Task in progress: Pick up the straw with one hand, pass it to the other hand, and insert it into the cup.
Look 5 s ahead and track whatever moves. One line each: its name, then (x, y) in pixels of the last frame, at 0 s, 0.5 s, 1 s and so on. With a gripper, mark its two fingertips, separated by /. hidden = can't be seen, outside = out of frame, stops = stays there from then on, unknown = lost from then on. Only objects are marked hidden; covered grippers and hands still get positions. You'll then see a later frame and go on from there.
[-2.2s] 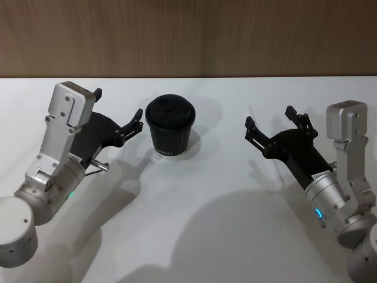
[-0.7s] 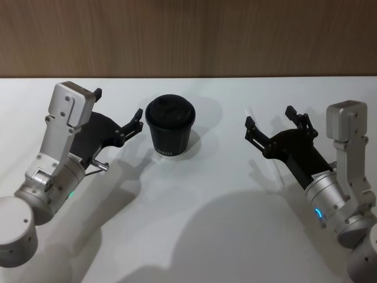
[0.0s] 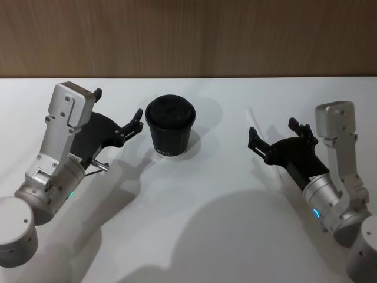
white straw: (265, 146) (265, 146) (265, 146) (265, 146) (265, 146) (265, 146) (263, 144) (260, 135) (258, 104) (244, 70) (230, 35)
robot's right gripper: (253, 130)/(292, 120) (257, 152)/(295, 142) (262, 161)/(299, 152) (260, 165)/(297, 155) (268, 167)/(294, 160) (275, 169)/(285, 167) (276, 171)/(281, 170) (277, 161)/(278, 161) (281, 132)/(282, 132) (274, 95)/(276, 94) (254, 67)/(255, 66)

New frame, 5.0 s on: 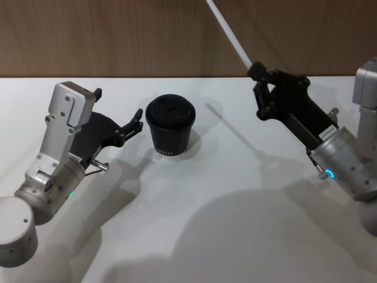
white straw: (230, 35) (194, 19) (171, 9) (165, 6) (163, 5) stops
robot's left gripper: (100, 90)/(139, 111) (100, 90)/(139, 111) (101, 89)/(140, 109) (99, 77)/(137, 96) (93, 58)/(129, 75) (101, 42)/(132, 59) (115, 27)/(140, 42) (120, 8)/(141, 21) outside/(144, 9) outside/(153, 1) outside
robot's right gripper: (254, 67)/(255, 66) (214, 44)/(215, 43) (192, 33)/(193, 32) (185, 29)/(186, 28) (183, 28)/(184, 27) stops

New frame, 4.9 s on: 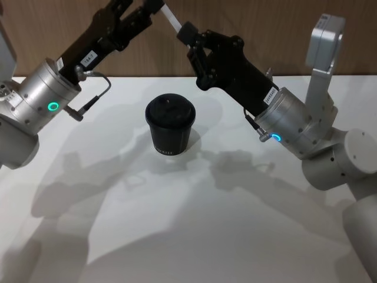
white straw: (162, 5) (162, 5) (162, 5) (162, 5) (160, 6) (161, 9) (160, 18) (155, 29) (153, 36) (151, 37) (151, 40)
robot's left gripper: outside outside outside outside outside outside outside (164, 10)/(165, 11) (161, 19)/(162, 20) (160, 24)/(161, 25) (161, 31)/(162, 32)
robot's right gripper: (182, 28)/(183, 26) (182, 28)/(183, 26) (182, 28)/(183, 26) (182, 28)/(183, 26) (182, 28)/(183, 26) (173, 31)/(186, 18) (165, 39)/(194, 11) (164, 41)/(196, 10) (167, 41)/(199, 11) (183, 41)/(215, 13) (193, 45)/(225, 18)

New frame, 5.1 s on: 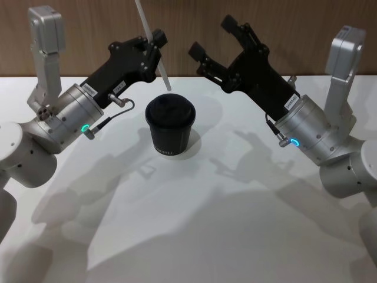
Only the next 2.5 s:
white straw: (151, 41) (151, 45) (152, 47) (154, 50) (160, 69) (162, 87)
robot's left gripper: (161, 33)/(162, 33) (161, 40)/(162, 40) (161, 46)/(162, 46) (163, 49)/(165, 50) (168, 56)/(170, 57) (161, 56)/(175, 65)

